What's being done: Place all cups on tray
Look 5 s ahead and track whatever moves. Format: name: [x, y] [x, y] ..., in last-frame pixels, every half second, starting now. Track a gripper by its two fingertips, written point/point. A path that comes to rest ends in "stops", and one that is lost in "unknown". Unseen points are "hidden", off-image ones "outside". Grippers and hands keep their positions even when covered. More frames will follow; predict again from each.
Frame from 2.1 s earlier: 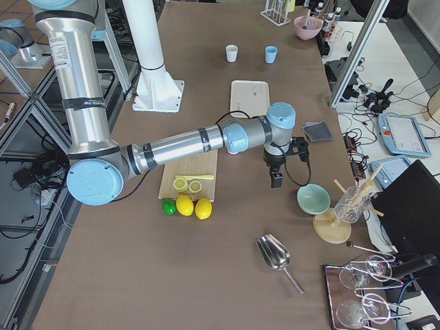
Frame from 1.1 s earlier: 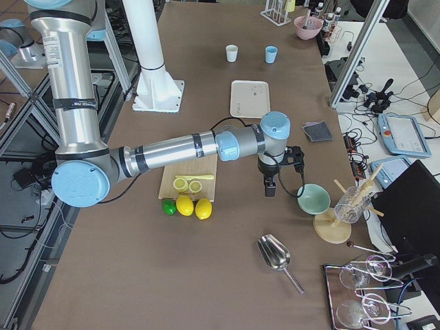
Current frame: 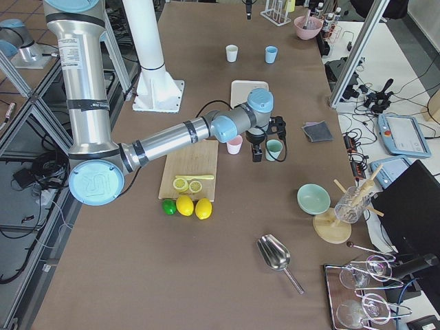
pink cup: [234, 144] [234, 144] [233, 144] [236, 134] [240, 121] [245, 108] [243, 107] stops
white cup: [232, 53] [232, 53] [232, 53] [232, 53] [232, 53] [232, 53] [233, 54] [237, 57] [241, 63] [244, 73] [247, 80]
right gripper: [257, 162]/[257, 159] [248, 159]/[249, 156] [238, 156]/[240, 153] [239, 145]/[241, 142] [243, 130]/[244, 127] [247, 116]/[248, 113] [246, 111]/[247, 109] [244, 111]/[246, 108] [253, 122]/[256, 119] [270, 141]/[273, 139] [281, 155]/[285, 153]
left gripper: [249, 19]/[249, 17] [245, 26]/[246, 24] [242, 32]/[242, 30] [239, 38]/[239, 35] [236, 43]/[236, 41] [233, 49]/[233, 46] [233, 51]/[234, 49] [237, 53]/[237, 51] [241, 59]/[241, 57] [244, 70]/[245, 68] [248, 76]/[249, 73]

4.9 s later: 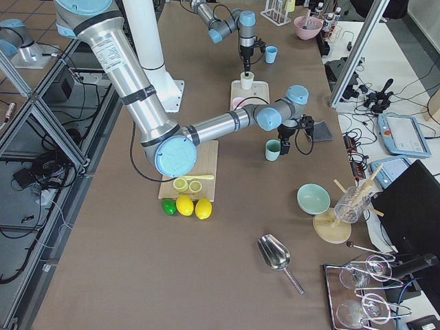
green cup: [274, 150] [272, 149] [271, 148] [266, 135] [259, 117] [253, 102] [253, 101] [253, 100] hidden hidden hidden
blue cup: [271, 54] [271, 54] [271, 54] [271, 54] [271, 54] [271, 54] [272, 53] [272, 51] [269, 63] [265, 77] [263, 83]
right gripper: [283, 155]/[286, 153] [278, 154]/[282, 152] [274, 153]/[278, 152] [267, 140]/[271, 139] [259, 122]/[262, 120] [253, 106]/[256, 105] [258, 109]/[261, 108] [263, 112]/[266, 110] [267, 123]/[271, 121] [271, 135]/[275, 134] [278, 149]/[283, 148]
left gripper: [247, 77]/[247, 75] [252, 72]/[252, 70] [256, 67]/[257, 65] [262, 61]/[263, 59] [268, 55]/[269, 52] [274, 49]/[274, 47] [273, 48]/[274, 46] [273, 48]/[274, 45] [269, 59]/[270, 57] [265, 73]/[266, 71] [264, 66]/[265, 64]

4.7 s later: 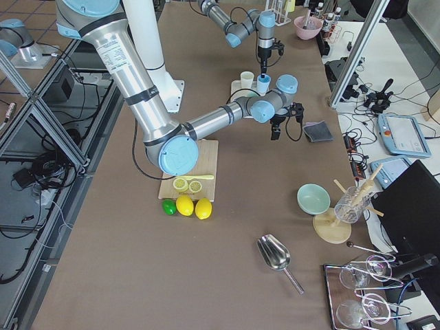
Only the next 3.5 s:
right gripper: [273, 140]/[277, 139] [282, 156]/[287, 155] [291, 172]/[296, 170] [294, 189]/[300, 188] [290, 203]/[296, 202] [286, 205]/[291, 203] [278, 205]/[283, 204] [272, 206]/[276, 204]
left gripper: [263, 79]/[264, 77] [265, 56]/[266, 54] [267, 33]/[267, 30] [267, 19]/[268, 17] outside [254, 6]/[254, 4] stops

